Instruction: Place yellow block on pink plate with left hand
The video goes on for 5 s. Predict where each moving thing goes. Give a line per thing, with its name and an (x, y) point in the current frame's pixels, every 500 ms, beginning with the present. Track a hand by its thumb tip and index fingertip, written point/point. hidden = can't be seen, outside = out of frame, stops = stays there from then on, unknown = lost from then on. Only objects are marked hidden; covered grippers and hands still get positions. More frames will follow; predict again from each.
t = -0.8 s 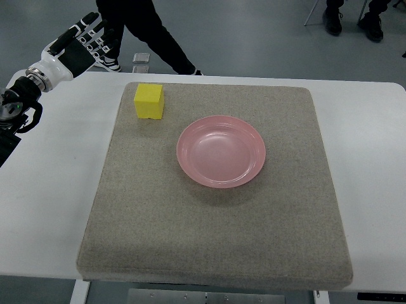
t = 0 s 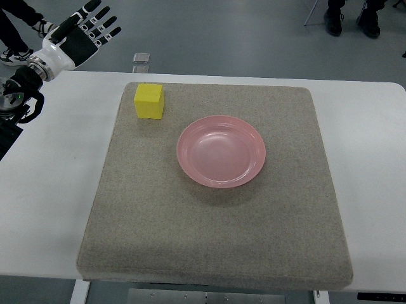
yellow block: (149, 101) (149, 101) (149, 101) (149, 101) (149, 101) (149, 101) (149, 101) (155, 95) (182, 104) (215, 132) (225, 144)
black and white robot hand: (77, 18)/(99, 1) (122, 48)/(130, 18) (145, 80)/(150, 38) (141, 100)/(155, 58) (145, 106)/(161, 67) (149, 112)/(167, 75) (152, 114)/(168, 85) (159, 107)/(170, 89) (185, 117)/(198, 101) (209, 146)/(234, 124) (206, 150)/(242, 115)

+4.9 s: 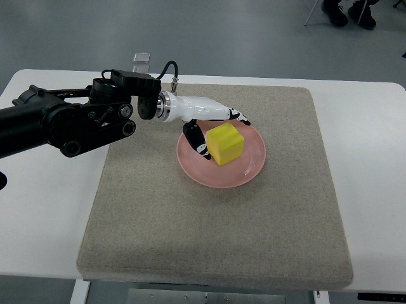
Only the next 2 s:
black and white robot hand: (209, 158)/(249, 124) (196, 121)/(216, 84) (182, 84)/(183, 44) (152, 49)/(146, 19) (143, 50)/(139, 38)

